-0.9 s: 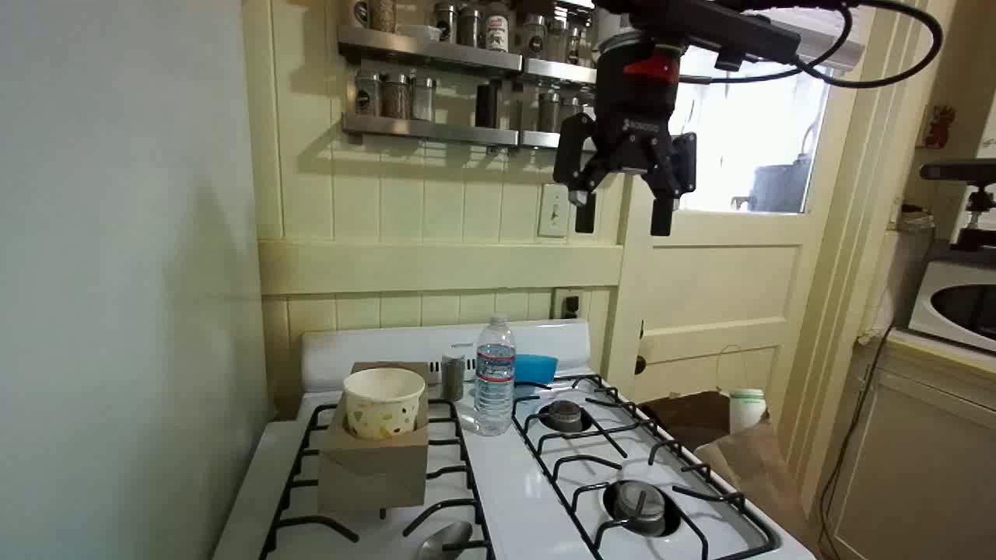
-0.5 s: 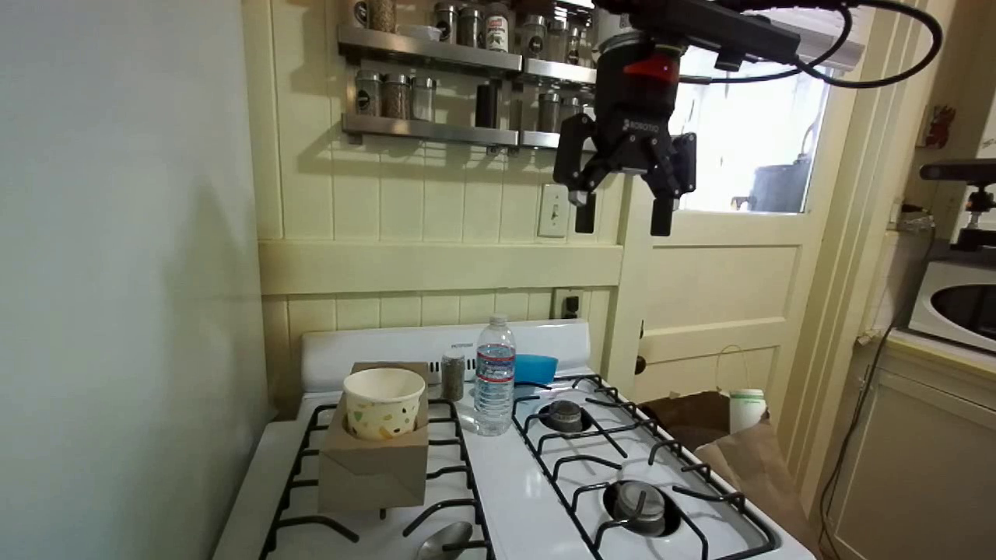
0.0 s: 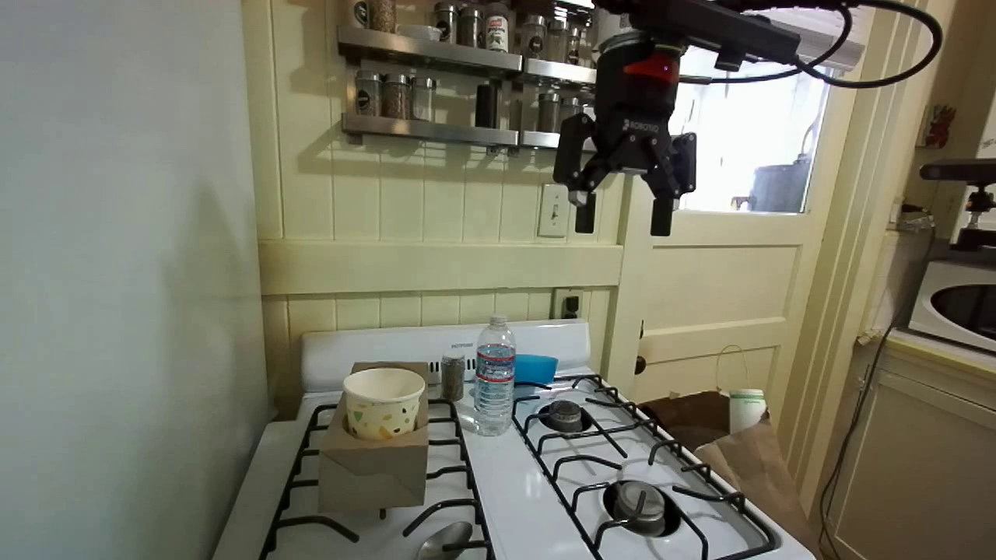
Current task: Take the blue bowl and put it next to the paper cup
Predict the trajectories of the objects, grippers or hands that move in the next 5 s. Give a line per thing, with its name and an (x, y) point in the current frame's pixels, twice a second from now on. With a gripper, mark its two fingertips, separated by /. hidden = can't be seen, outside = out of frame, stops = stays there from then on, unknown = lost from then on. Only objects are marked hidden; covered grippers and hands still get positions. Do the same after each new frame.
blue bowl: (531, 370) (531, 370) (531, 370) (531, 370) (531, 370) (531, 370) (531, 370) (530, 369) (524, 356) (532, 339) (556, 318)
gripper: (659, 236)/(590, 234) (667, 235)/(603, 235) (676, 272)/(621, 265) (659, 287)/(607, 277) (642, 291)/(592, 278) (606, 346)/(561, 333) (583, 357)/(541, 345) (570, 368)/(543, 363) (553, 359)/(551, 358) (552, 326)/(551, 326) (593, 304)/(591, 304)

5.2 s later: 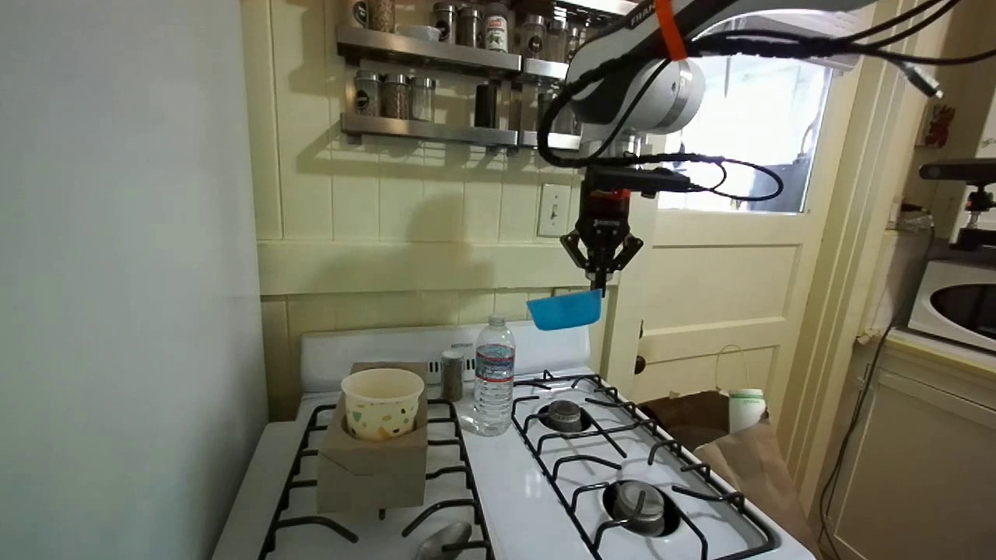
blue bowl: (565, 310) (540, 292) (508, 290) (465, 303) (423, 324) (406, 348) (395, 354) (390, 356) stops
gripper: (600, 298)/(598, 298) (567, 272)/(565, 272) (554, 271)/(552, 270) (491, 291)/(490, 291) (453, 306)/(451, 306) (432, 332)/(431, 332) (420, 335)/(419, 336) (414, 336)/(412, 336) (409, 336)/(408, 337) (413, 336)/(403, 339) (424, 305)/(401, 308)

